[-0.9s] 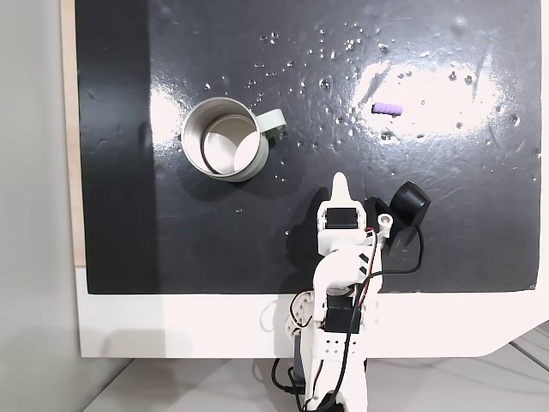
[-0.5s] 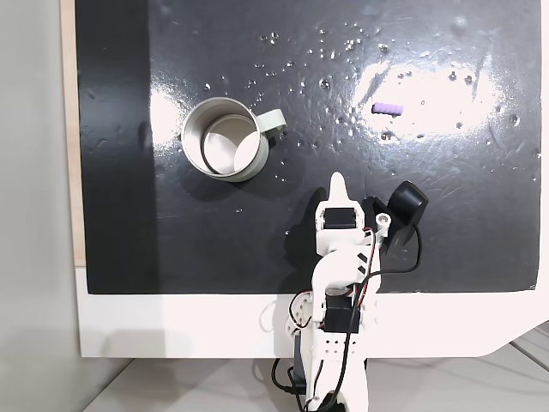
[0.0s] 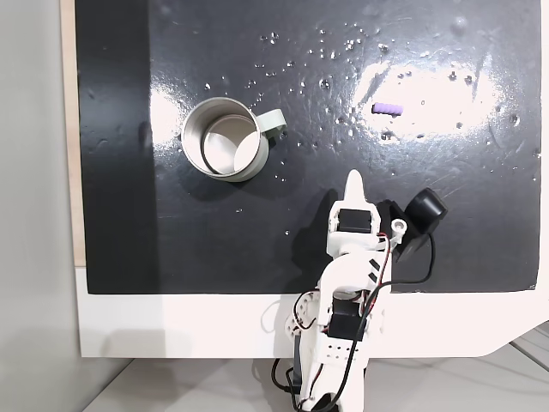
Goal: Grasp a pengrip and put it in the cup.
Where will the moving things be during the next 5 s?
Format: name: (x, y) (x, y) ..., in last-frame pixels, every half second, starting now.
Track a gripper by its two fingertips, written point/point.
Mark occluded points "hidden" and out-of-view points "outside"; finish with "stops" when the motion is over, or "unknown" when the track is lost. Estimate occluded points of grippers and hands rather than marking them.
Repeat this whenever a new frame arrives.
purple pen grip: (387, 109) (387, 109) (387, 109) (387, 109) (387, 109) (385, 108) (384, 107) (375, 106) (316, 110) hidden hidden
gripper: (361, 173)/(361, 173) (399, 146)/(399, 146) (402, 116)/(407, 105) (391, 119)/(402, 85) (392, 125)/(401, 93) (394, 123)/(402, 93) (400, 127)/(400, 126) (395, 112)/(395, 112) (342, 114)/(342, 114) (261, 127)/(261, 127) (239, 129)/(238, 129)

